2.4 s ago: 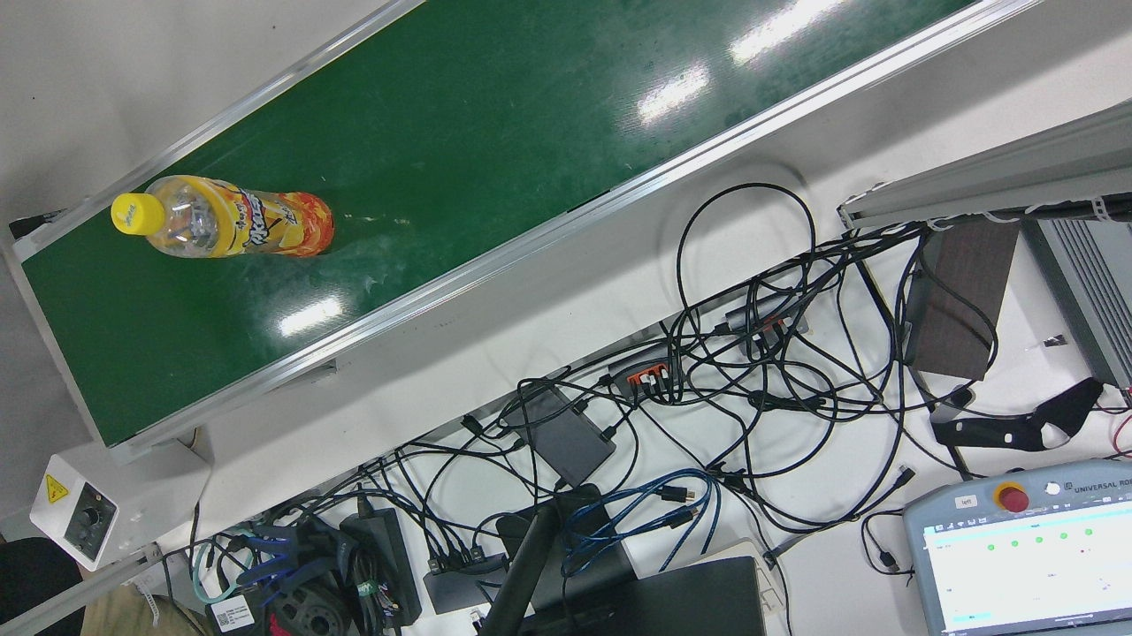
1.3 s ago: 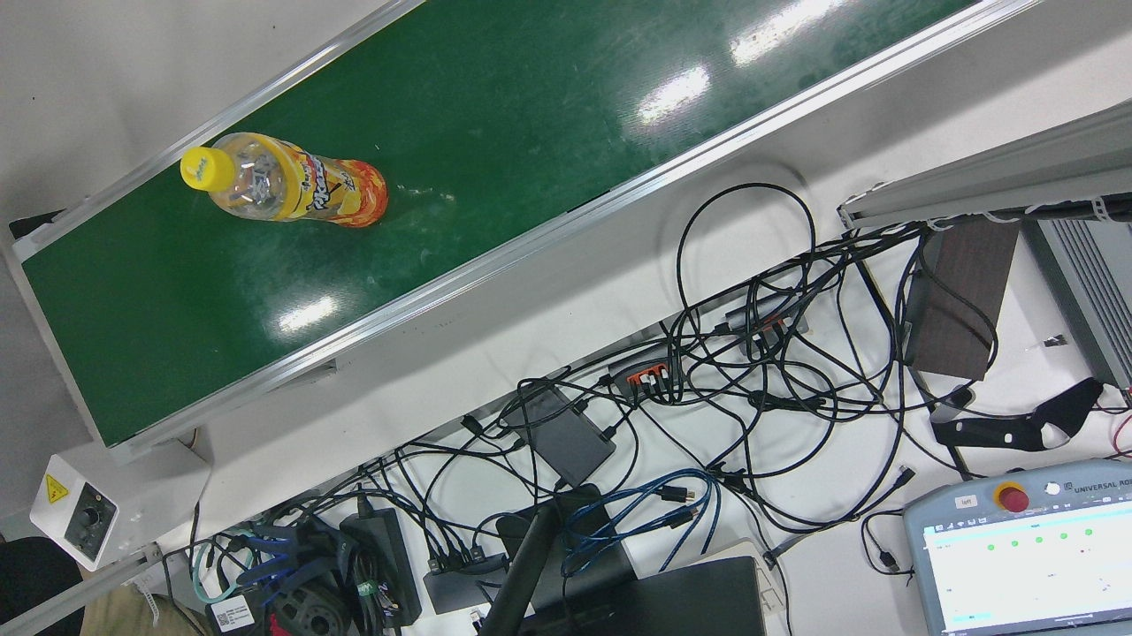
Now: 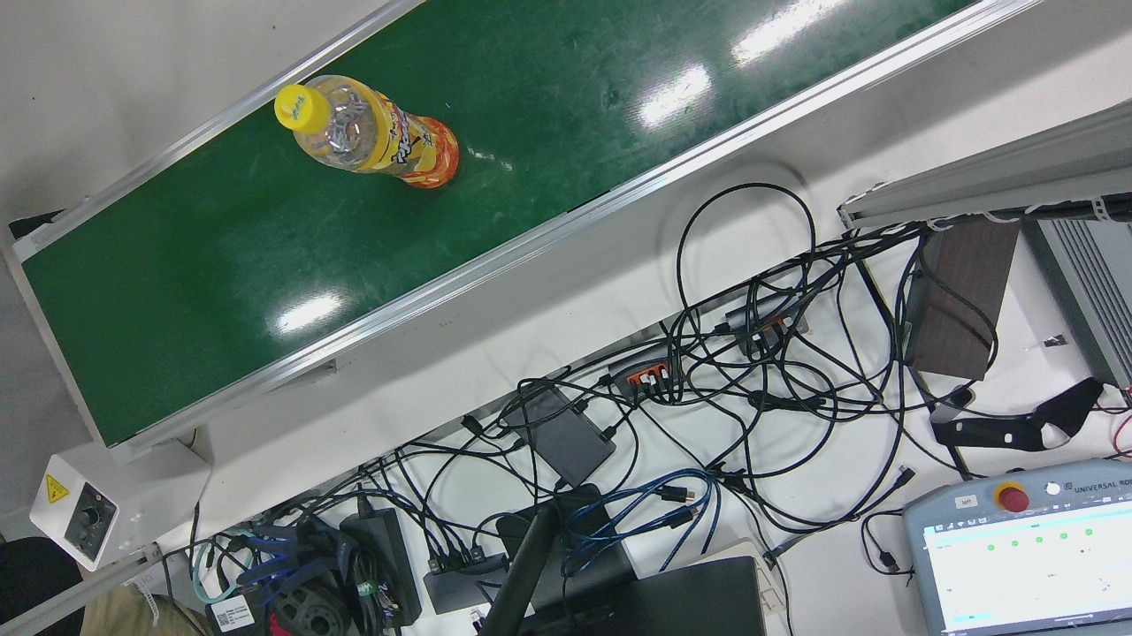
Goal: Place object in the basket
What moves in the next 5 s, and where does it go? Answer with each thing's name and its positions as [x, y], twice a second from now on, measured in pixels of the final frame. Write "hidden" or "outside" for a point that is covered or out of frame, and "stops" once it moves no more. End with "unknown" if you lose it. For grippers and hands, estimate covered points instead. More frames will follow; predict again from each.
iced tea bottle with yellow cap: [370, 131] [403, 112] [435, 92] [467, 72] [500, 52] [536, 34] [574, 19] [615, 10] [657, 7] hidden hidden

